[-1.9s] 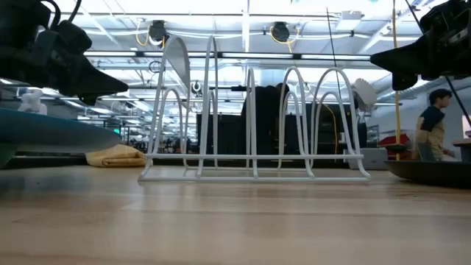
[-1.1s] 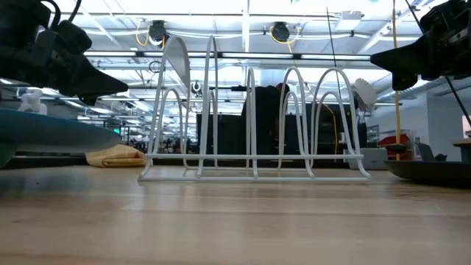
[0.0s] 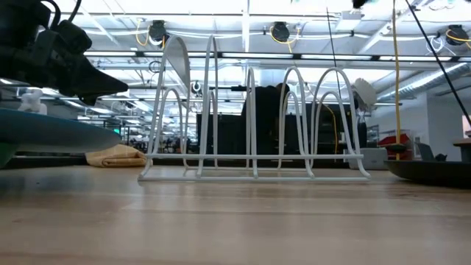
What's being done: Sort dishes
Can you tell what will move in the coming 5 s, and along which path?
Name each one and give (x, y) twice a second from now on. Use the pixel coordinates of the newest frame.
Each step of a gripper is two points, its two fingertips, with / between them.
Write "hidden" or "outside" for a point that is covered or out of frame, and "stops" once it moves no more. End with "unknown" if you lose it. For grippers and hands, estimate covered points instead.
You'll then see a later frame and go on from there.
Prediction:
blue plate: (35, 131) (35, 131) (35, 131) (35, 132) (37, 130) (47, 90) (86, 24) (159, 3) (217, 2) (234, 3) hidden
robot's left gripper: (127, 89)/(127, 88) (128, 88)/(127, 87) (123, 77)/(122, 76) (127, 77)/(126, 76) (128, 76)/(128, 75) (129, 62)/(129, 61) outside outside outside outside outside
robot's right gripper: outside outside outside outside/(3, 107) (15, 136)/(16, 132) (1, 60)/(1, 59) outside outside outside outside outside

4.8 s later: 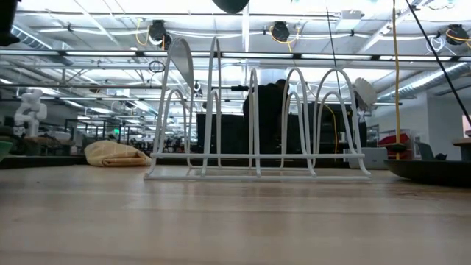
blue plate: (231, 3) hidden hidden hidden hidden (213, 4) (207, 12) (200, 31) (200, 70) (197, 85) (195, 91)
robot's right gripper: outside outside outside outside outside outside outside outside (195, 15)/(195, 15) (192, 27)/(194, 28) (187, 30)/(191, 33)

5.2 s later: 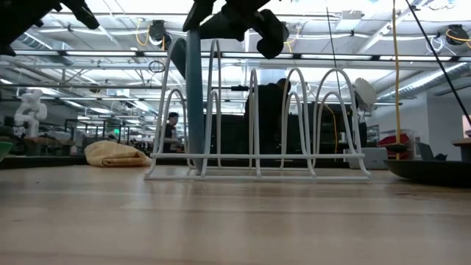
robot's right gripper: (185, 28)/(193, 34) (181, 9)/(200, 22) outside/(207, 3) outside outside outside outside outside outside outside outside

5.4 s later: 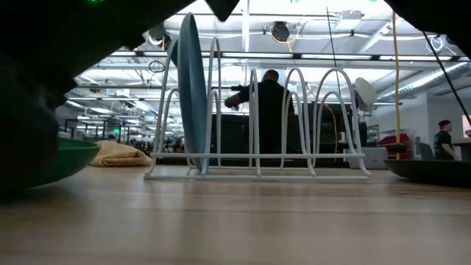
blue plate: (193, 93) (191, 93) (191, 93) (191, 93) (192, 93) (193, 93) (193, 93) (192, 93) (192, 94) (192, 94) (174, 94)
green plate: (26, 161) hidden hidden hidden hidden hidden hidden (265, 1) (258, 7) (248, 13) (225, 12)
white wire dish rack: (256, 120) (256, 120) (256, 120) (256, 120) (256, 120) (256, 120) (256, 120) (256, 120) (256, 120) (256, 120) (228, 120)

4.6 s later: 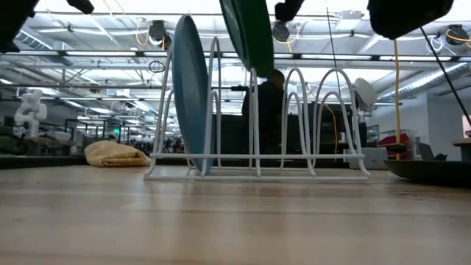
blue plate: (192, 94) (174, 94) (174, 94) (173, 94) stops
green plate: (247, 15) (223, 14) (212, 28) (207, 53) (204, 80) (206, 83) (213, 77) (208, 85) (207, 92) (207, 98) (207, 103)
white wire dish rack: (256, 120) (228, 120) (228, 120) (225, 120) (222, 120) stops
robot's right gripper: outside outside outside outside (191, 1)/(199, 13) (199, 1)/(215, 18) (204, 2)/(225, 14) (198, 15)/(222, 18) (202, 11)/(225, 11) outside outside

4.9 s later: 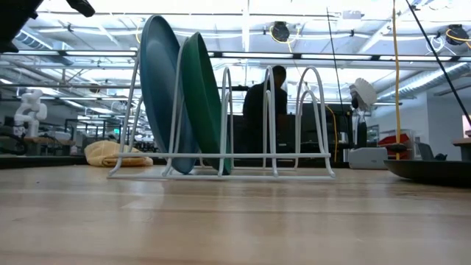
black plate: (447, 172) (447, 172) (447, 172) (447, 172) (447, 172) (447, 172) (447, 172) (439, 171) (369, 106) (298, 42) (255, 3)
robot's right gripper: outside outside outside (363, 45)/(361, 63) (389, 104)/(390, 108) (426, 150)/(428, 148) (436, 175)/(438, 167) (440, 178)/(440, 177) (372, 95)/(372, 95) outside outside

